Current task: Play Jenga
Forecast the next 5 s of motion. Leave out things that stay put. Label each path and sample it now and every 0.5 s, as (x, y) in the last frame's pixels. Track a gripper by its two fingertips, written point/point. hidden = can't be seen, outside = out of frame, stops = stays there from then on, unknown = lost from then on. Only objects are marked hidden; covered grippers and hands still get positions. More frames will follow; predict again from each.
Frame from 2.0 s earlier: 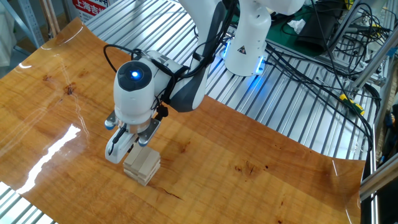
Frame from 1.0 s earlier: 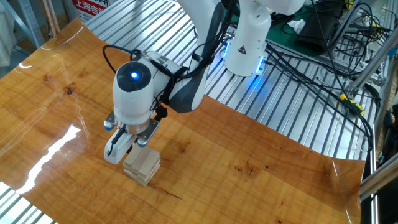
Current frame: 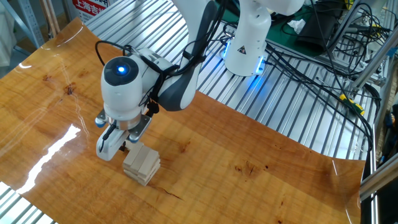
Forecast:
light wooden Jenga block: (134, 147) (131, 146) (129, 144) (126, 143) (124, 141) (123, 134) (123, 132) (122, 128) stops
gripper: (127, 143)/(124, 148) (124, 141)/(121, 146) (122, 139)/(118, 144) (118, 138)/(115, 143) (117, 136)/(114, 141) (116, 132)/(114, 137) (116, 130)/(114, 136) (115, 127)/(114, 133) stops

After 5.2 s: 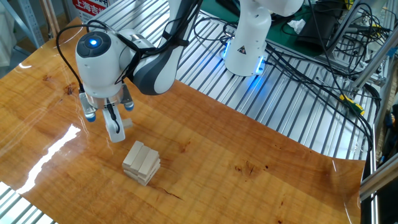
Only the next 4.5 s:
gripper: (112, 127)/(114, 132) (112, 127)/(114, 132) (112, 127)/(114, 132) (109, 119)/(117, 141) (108, 119)/(118, 140) (114, 117)/(125, 137) (115, 117)/(126, 136) stops

